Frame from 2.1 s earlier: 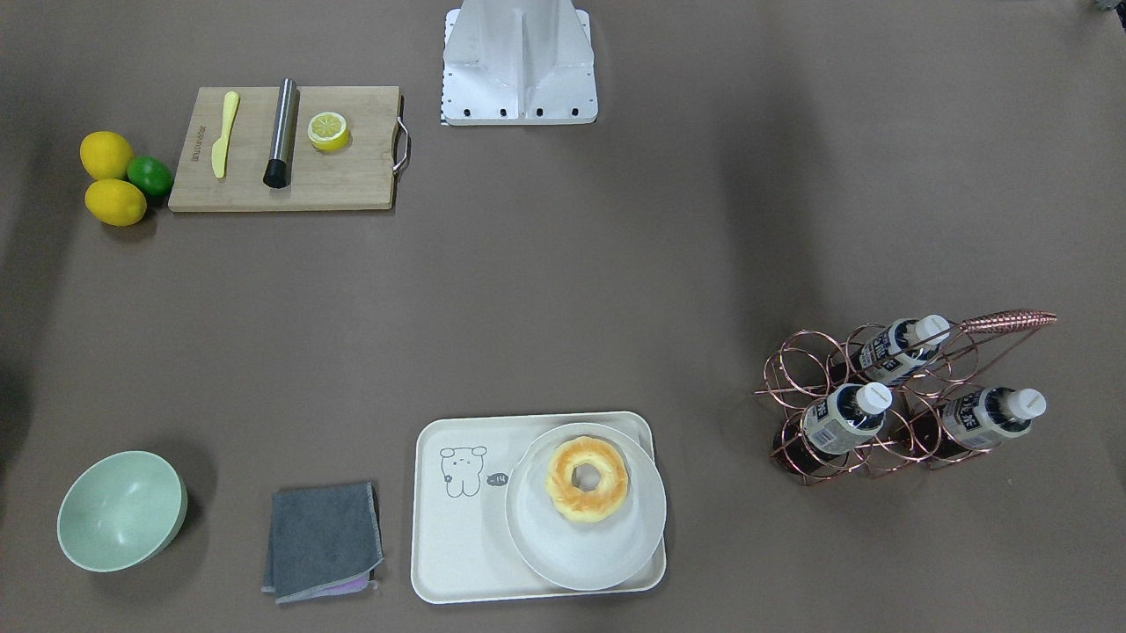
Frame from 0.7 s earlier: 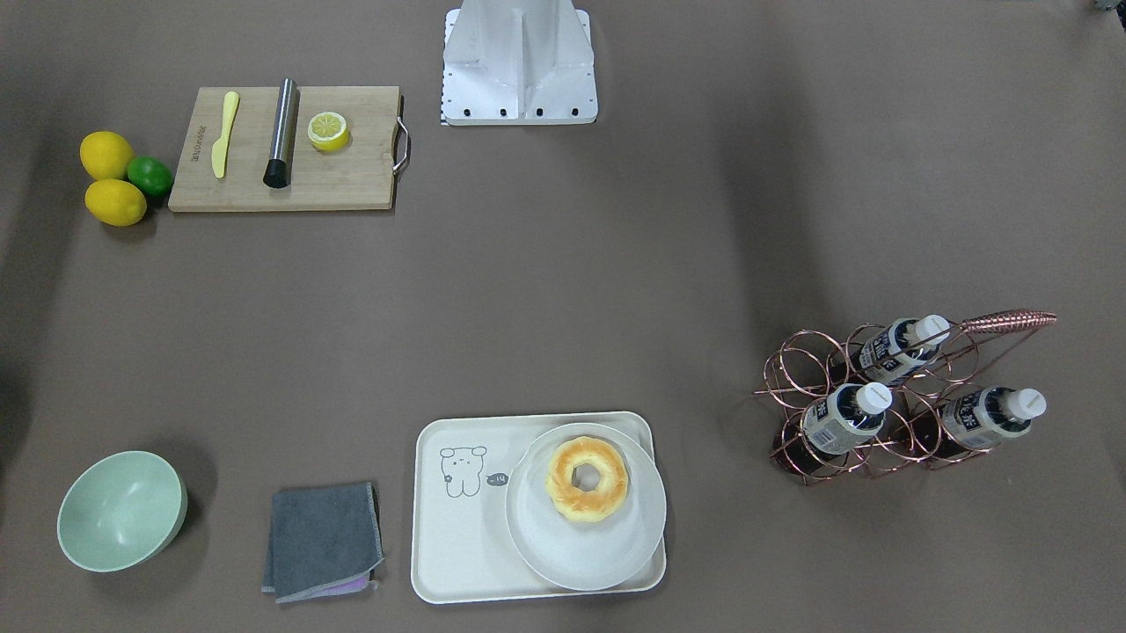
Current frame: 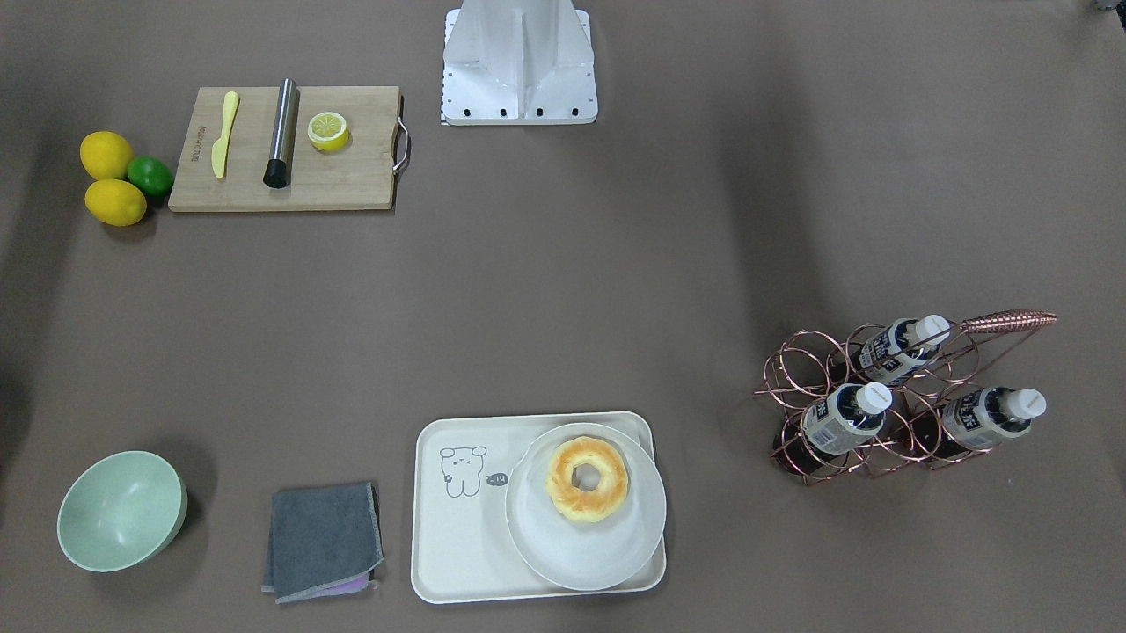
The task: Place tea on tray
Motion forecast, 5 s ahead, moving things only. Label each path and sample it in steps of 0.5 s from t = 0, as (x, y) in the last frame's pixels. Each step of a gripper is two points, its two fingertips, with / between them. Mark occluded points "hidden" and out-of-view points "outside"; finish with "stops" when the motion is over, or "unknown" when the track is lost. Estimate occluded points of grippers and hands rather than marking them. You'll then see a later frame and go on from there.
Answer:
robot's left gripper: outside outside outside outside outside outside outside (1079, 228)/(1015, 222) (985, 297)/(918, 291) (966, 331)/(900, 321) (960, 334)/(903, 325)

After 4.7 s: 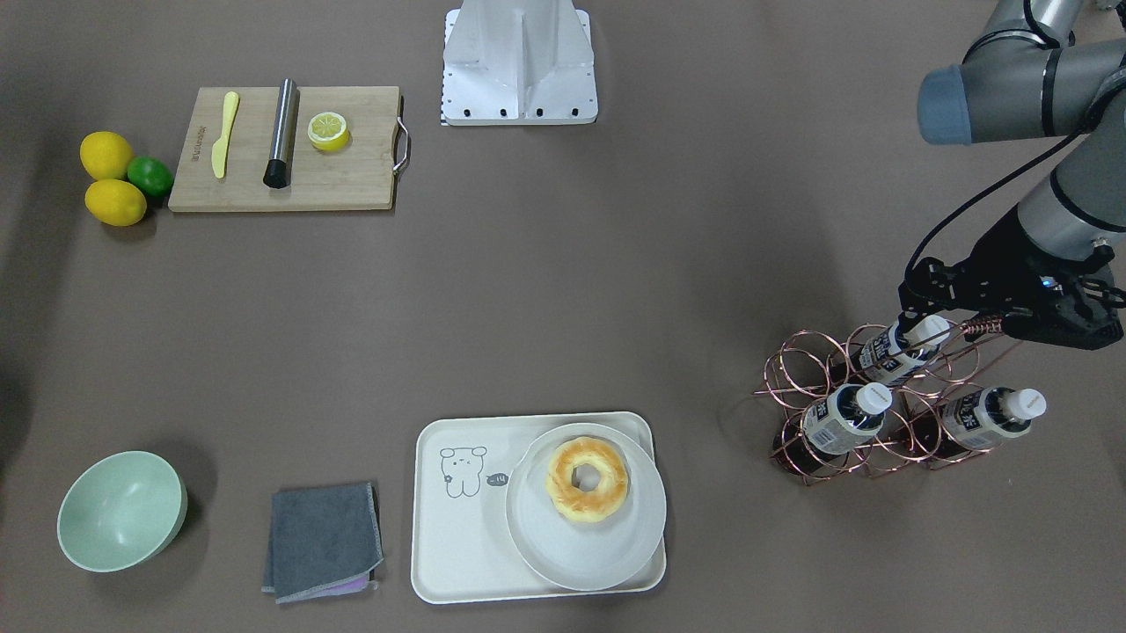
tea bottle with white cap: (887, 353) (887, 353) (897, 340) (872, 314) (760, 281) (648, 247) (564, 223) (528, 216) stops
robot's left gripper: (964, 334)/(902, 324) (945, 333)/(911, 328) (951, 322)/(924, 317) (977, 268)/(945, 265) (937, 207)/(903, 205) (692, 181)/(662, 182) (568, 179)/(541, 180) (539, 174)/(514, 174) stops

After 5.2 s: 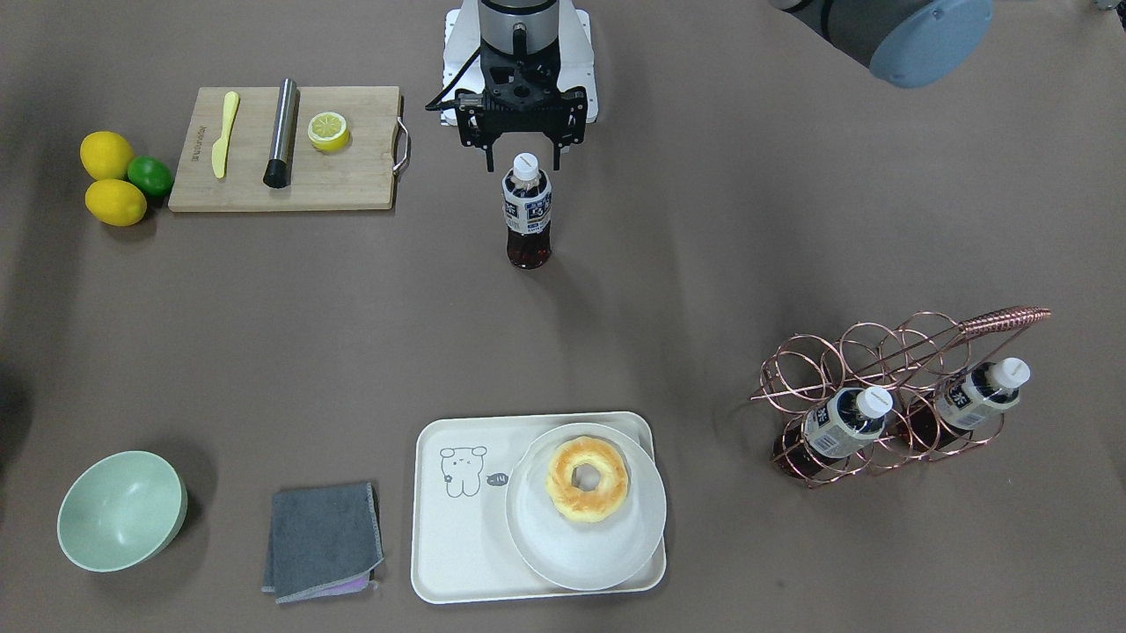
tea bottle with white cap: (528, 215) (528, 215) (528, 215) (528, 215) (528, 215) (528, 215) (528, 215) (525, 219) (508, 269) (478, 363) (448, 457)
robot's left gripper: (551, 168)/(497, 169) (638, 180)/(569, 179) (823, 209)/(744, 207) (947, 220)/(865, 217) (976, 224)/(894, 220) (997, 219)/(914, 213) (995, 216)/(912, 209) (996, 214)/(914, 207) (1032, 183)/(950, 178) (1062, 126)/(981, 122) (1064, 111)/(984, 107)
robot's right gripper: outside outside (193, 237)/(116, 255) (444, 179)/(377, 188) (537, 149)/(474, 153) (544, 166)/(488, 166) (545, 172)/(502, 172) (539, 176)/(514, 176) (504, 214)/(476, 214) (470, 398)/(438, 397) (435, 487)/(401, 487)

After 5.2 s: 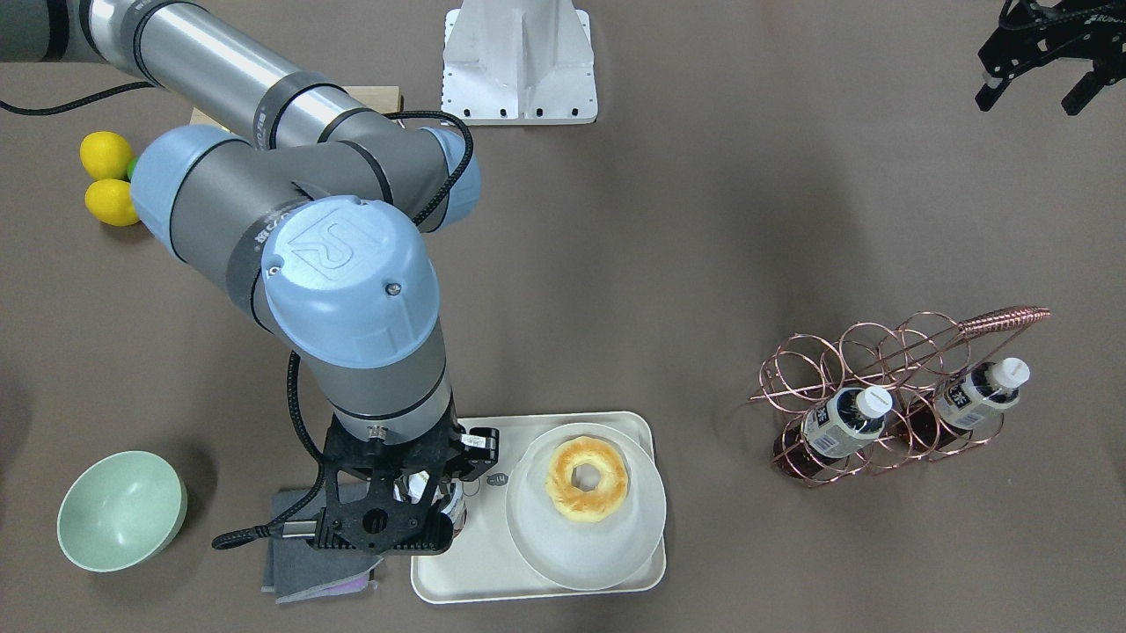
robot's left gripper: (1064, 110)/(984, 105) (1064, 110)/(983, 105) (1063, 112)/(982, 107) (1062, 113)/(982, 108) (1067, 116)/(987, 112) outside/(1078, 140) outside outside outside outside outside
robot's right gripper: (443, 490)/(409, 490) (459, 485)/(427, 485) (458, 482)/(426, 482) (466, 479)/(416, 479) (458, 453)/(363, 455) (231, 369)/(126, 380) outside outside outside stops

